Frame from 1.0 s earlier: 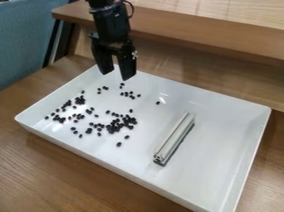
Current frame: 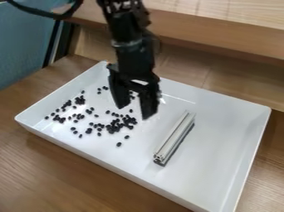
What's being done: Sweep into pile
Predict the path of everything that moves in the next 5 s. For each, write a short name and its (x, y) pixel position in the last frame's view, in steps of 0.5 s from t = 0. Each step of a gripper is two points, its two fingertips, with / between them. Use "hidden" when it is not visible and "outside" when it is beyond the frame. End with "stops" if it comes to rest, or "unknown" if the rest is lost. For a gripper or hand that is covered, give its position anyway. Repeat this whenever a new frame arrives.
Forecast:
silver aluminium bar: (174, 138) (174, 138) (174, 138) (169, 138) (161, 139) (153, 139) (138, 132) (121, 123) (107, 116) (88, 112) (79, 109)
small black beans: (99, 115) (99, 115) (99, 115) (99, 115) (99, 115) (99, 115) (96, 113) (92, 112) (87, 110) (79, 107) (75, 105)
black robot gripper: (123, 107)/(149, 117) (137, 117)/(165, 128) (149, 131)/(179, 143) (149, 140)/(175, 151) (141, 145)/(162, 155) (134, 151)/(149, 159) (120, 144)/(134, 152) (104, 135)/(117, 142) (89, 127)/(102, 134) (70, 123)/(83, 130) (62, 119)/(75, 127)

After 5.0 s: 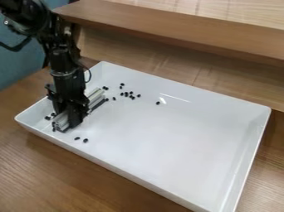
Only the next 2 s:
black robot gripper: (62, 119)/(75, 127) (64, 117)/(84, 126) (69, 104)/(92, 111) (75, 88)/(98, 96) (79, 90)/(103, 99)

